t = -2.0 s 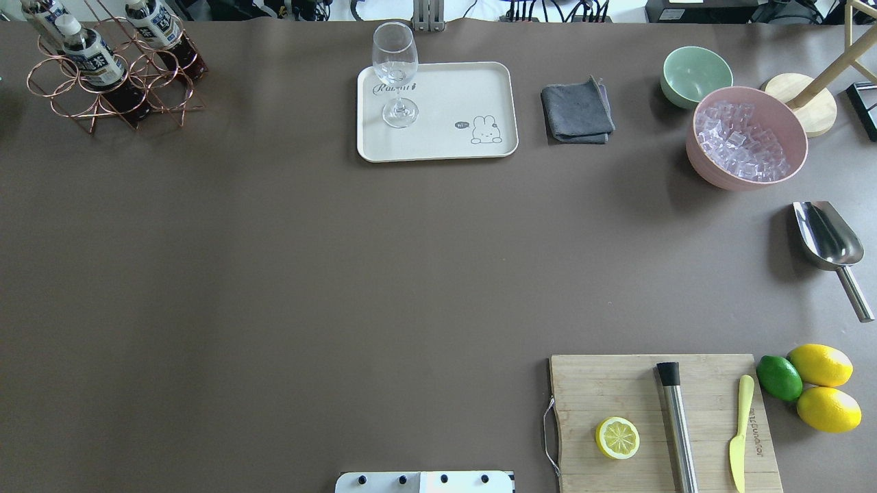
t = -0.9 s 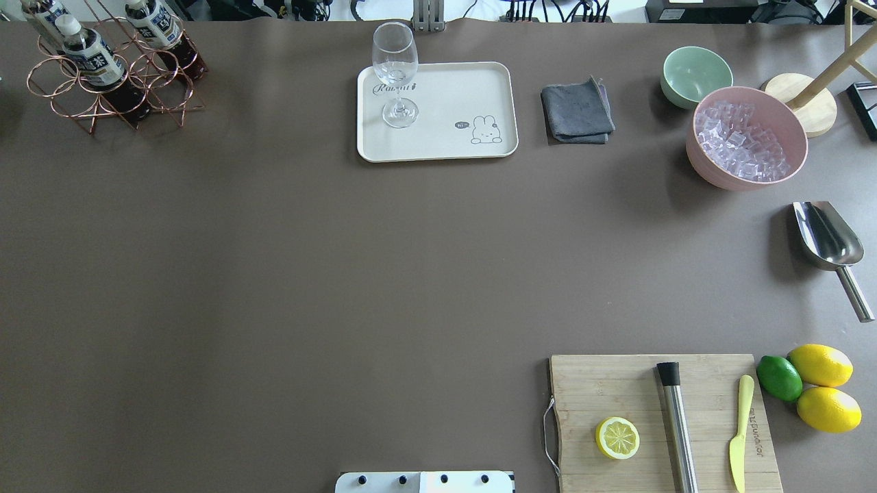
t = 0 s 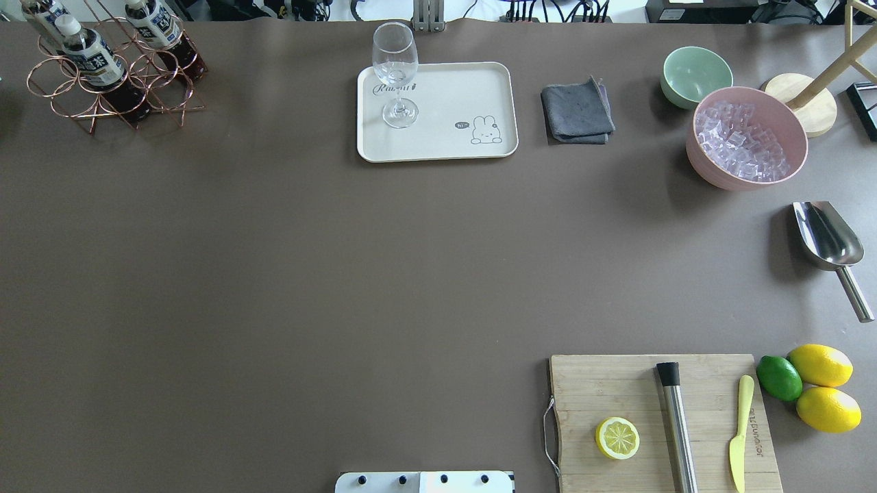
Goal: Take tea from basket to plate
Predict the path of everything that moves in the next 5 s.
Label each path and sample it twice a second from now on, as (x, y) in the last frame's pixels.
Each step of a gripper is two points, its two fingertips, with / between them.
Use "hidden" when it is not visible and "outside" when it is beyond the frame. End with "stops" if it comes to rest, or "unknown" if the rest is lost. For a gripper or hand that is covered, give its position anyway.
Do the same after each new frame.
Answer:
copper wire basket: (112, 71) (112, 71) (112, 71) (112, 71) (112, 71) (112, 71) (112, 71) (102, 62) (71, 53) (32, 78) (99, 173)
tea bottle with white cap: (167, 37) (167, 37) (167, 37) (167, 37) (167, 37) (167, 37) (167, 37) (158, 28) (126, 20) (60, 36) (155, 118)
tea bottle with white cap: (104, 71) (104, 71) (104, 71) (104, 71) (104, 71) (104, 71) (104, 71) (91, 62) (53, 57) (8, 105) (72, 182)
tea bottle with white cap: (63, 37) (63, 37) (63, 37) (63, 37) (63, 37) (63, 37) (63, 37) (48, 30) (11, 27) hidden (34, 144)

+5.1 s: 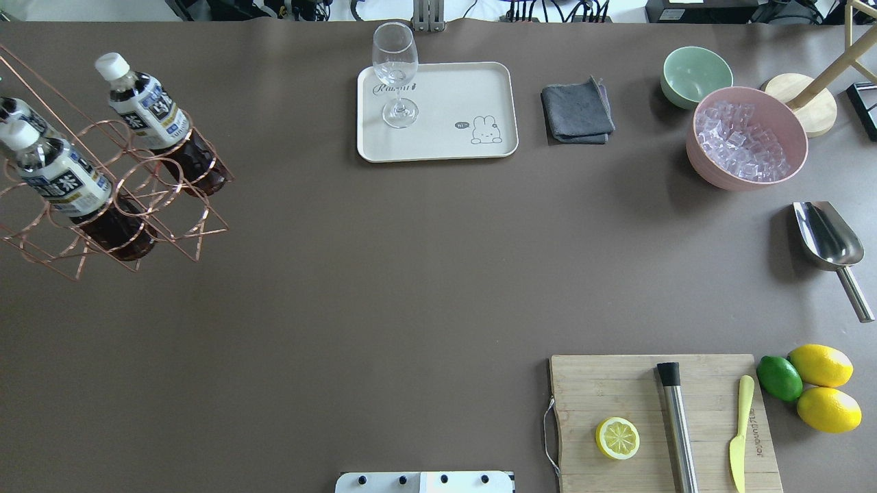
copper wire basket: (107, 183) (170, 204) (232, 225) (293, 245) (324, 258) (356, 272) (387, 283) (415, 280) stops
tea bottle with white cap: (166, 127) (230, 153) (294, 178) (356, 202) (386, 218) (417, 233) (446, 246) (471, 243) stops
tea bottle with white cap: (79, 190) (152, 216) (225, 241) (294, 265) (324, 280) (354, 294) (384, 306) (410, 303) stops
tea bottle with white cap: (34, 144) (102, 169) (170, 193) (235, 217) (266, 230) (296, 244) (326, 254) (355, 251) stops
robot's left gripper: outside (70, 93)/(69, 113) (164, 138)/(163, 156) (253, 174)/(254, 191) (314, 193)/(315, 210) (355, 212)/(356, 229) (374, 207)/(375, 224) (391, 213)/(392, 229) stops
robot's right gripper: outside outside outside outside outside outside (854, 210)/outside (735, 168)/(794, 179) (621, 145)/(680, 163) (534, 144)/(593, 167) (478, 154)/(534, 178)

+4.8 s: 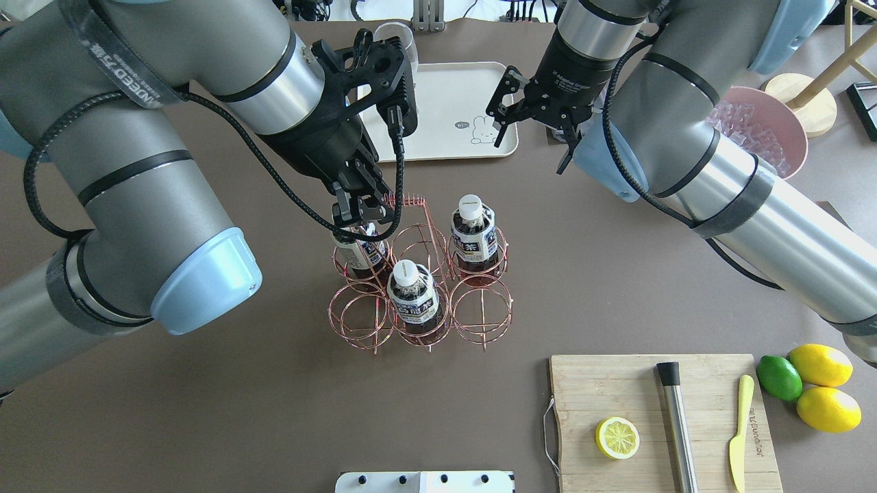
copper wire basket: (419, 277) (419, 275) (419, 275) (419, 276) (420, 276) (421, 275) (421, 275) (419, 275) (394, 252) (338, 223) (220, 168)
tea bottle with white cap: (474, 241) (473, 238) (473, 238) (473, 239) (471, 239) (474, 229) (483, 202) (487, 131) (505, 89) (505, 87) (491, 83)
tea bottle with white cap: (415, 301) (414, 300) (414, 300) (414, 301) (416, 300) (417, 300) (416, 300) (413, 299) (387, 273) (331, 242) (210, 185)
tea bottle with white cap: (360, 248) (359, 247) (359, 246) (359, 248) (360, 248) (360, 248) (360, 248) (358, 247) (330, 225) (261, 195) (132, 147)
robot's left gripper: (391, 211)/(393, 226) (388, 206)/(390, 221) (387, 208)/(389, 223) (389, 209)/(390, 225) (390, 210)/(392, 225) (391, 210)/(392, 226) (390, 211)/(391, 227) (389, 212)/(390, 228) (357, 194)/(358, 211) (268, 138)/(270, 156) (115, 65)/(120, 82)
robot's right gripper: (498, 146)/(555, 170) (454, 164)/(509, 187) (442, 183)/(492, 203) (440, 197)/(484, 214) (449, 207)/(474, 217) (457, 198)/(480, 208) (470, 160)/(495, 172) (477, 77)/(504, 92) (500, 30)/(523, 41) (502, 53)/(521, 61) (485, 44)/(504, 52)

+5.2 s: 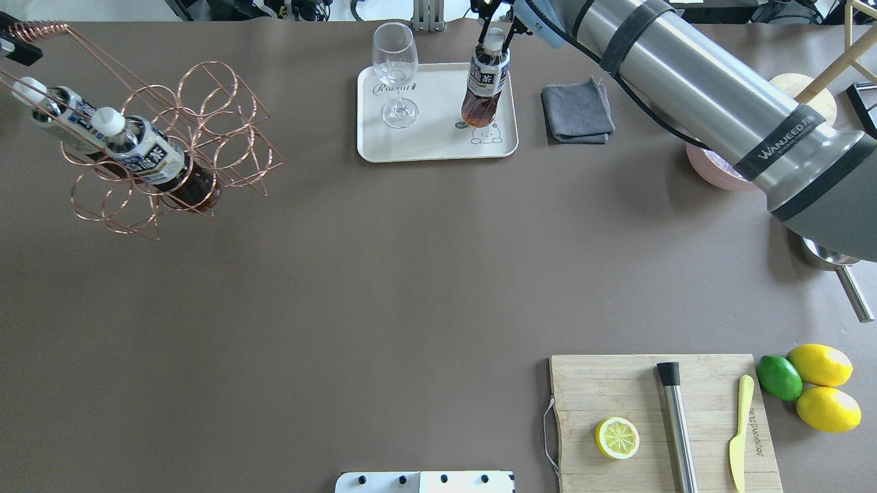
copper wire basket: (167, 142) (124, 113) (81, 83) (101, 66) (94, 49) (102, 56) (124, 51) (105, 62) (116, 68) (127, 74) (127, 74)
tea bottle with white cap: (156, 160) (105, 127) (54, 93) (71, 72) (70, 56) (81, 59) (101, 55) (86, 64) (98, 71) (110, 78) (111, 78)
tea bottle with white cap: (75, 126) (41, 96) (7, 65) (41, 42) (45, 30) (61, 35) (82, 31) (62, 35) (69, 40) (76, 45) (75, 47)
robot's left gripper: (50, 53)/(55, 69) outside outside outside outside outside outside outside outside outside outside/(6, 6)
robot's right gripper: (480, 42)/(500, 50) (473, 42)/(492, 49) (470, 45)/(489, 52) (455, 24)/(501, 43) (477, 20)/(532, 43) (587, 71)/(640, 89) (731, 153)/(783, 152) outside outside outside outside

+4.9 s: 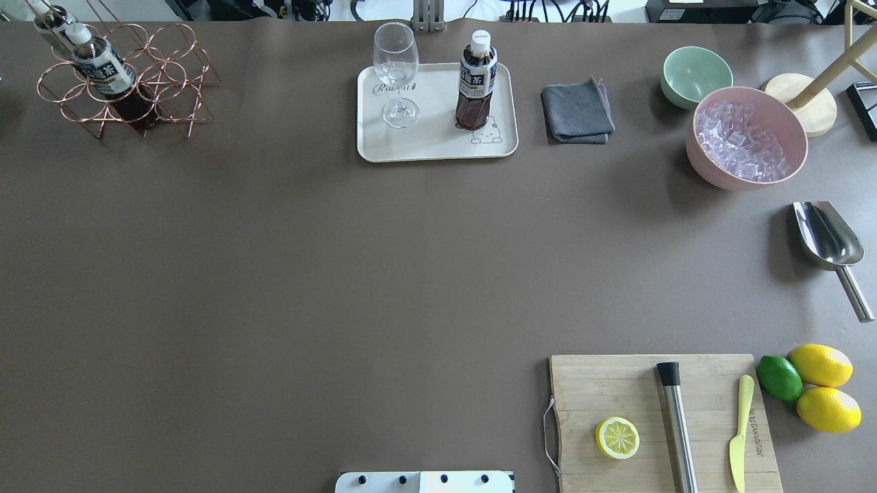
robot's left gripper: outside/(7, 5) outside/(5, 4) outside outside outside outside outside outside outside outside outside

